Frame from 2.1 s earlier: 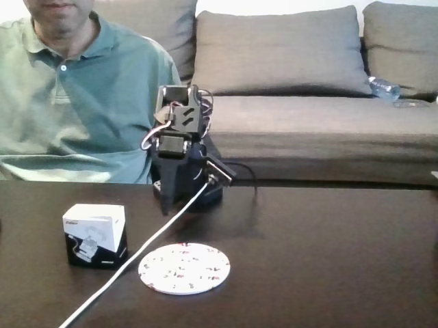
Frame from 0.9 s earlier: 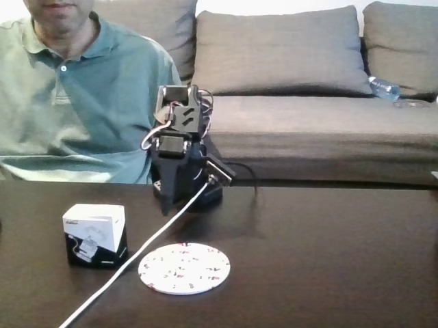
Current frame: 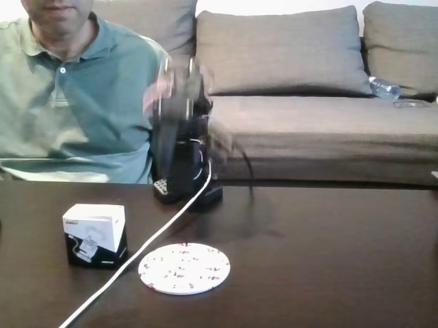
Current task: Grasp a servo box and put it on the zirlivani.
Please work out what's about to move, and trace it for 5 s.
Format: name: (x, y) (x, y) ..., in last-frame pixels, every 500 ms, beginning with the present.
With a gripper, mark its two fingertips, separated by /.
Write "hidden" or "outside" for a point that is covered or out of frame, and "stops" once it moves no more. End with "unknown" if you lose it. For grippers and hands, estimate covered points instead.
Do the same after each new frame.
black and white servo box: (95, 236) (95, 236) (95, 236) (95, 236) (95, 236) (95, 236) (97, 230) (94, 206) (129, 212) (163, 218) (188, 224)
gripper: (163, 184)/(163, 184) (144, 131)/(144, 131) (95, 151)/(94, 151) (90, 188)/(72, 199) (97, 195)/(81, 210) (106, 217)/(93, 233) (104, 239)/(91, 251) (101, 212)/(91, 218) (173, 131)/(174, 126) (198, 190)/(203, 191) (191, 228)/(194, 236)

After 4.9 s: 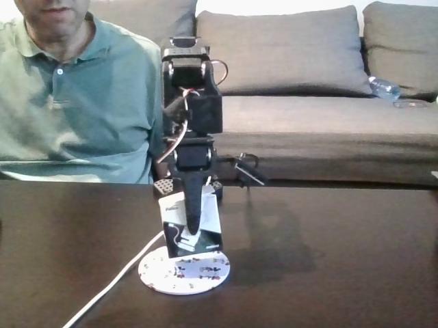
black and white servo box: (191, 222) (174, 234) (177, 239) stops
gripper: (191, 226)/(194, 234) (178, 238)/(178, 247) (187, 236)/(190, 254) (196, 150)/(205, 149) (193, 115)/(193, 115) (190, 206)/(190, 206) (183, 215)/(183, 215) stops

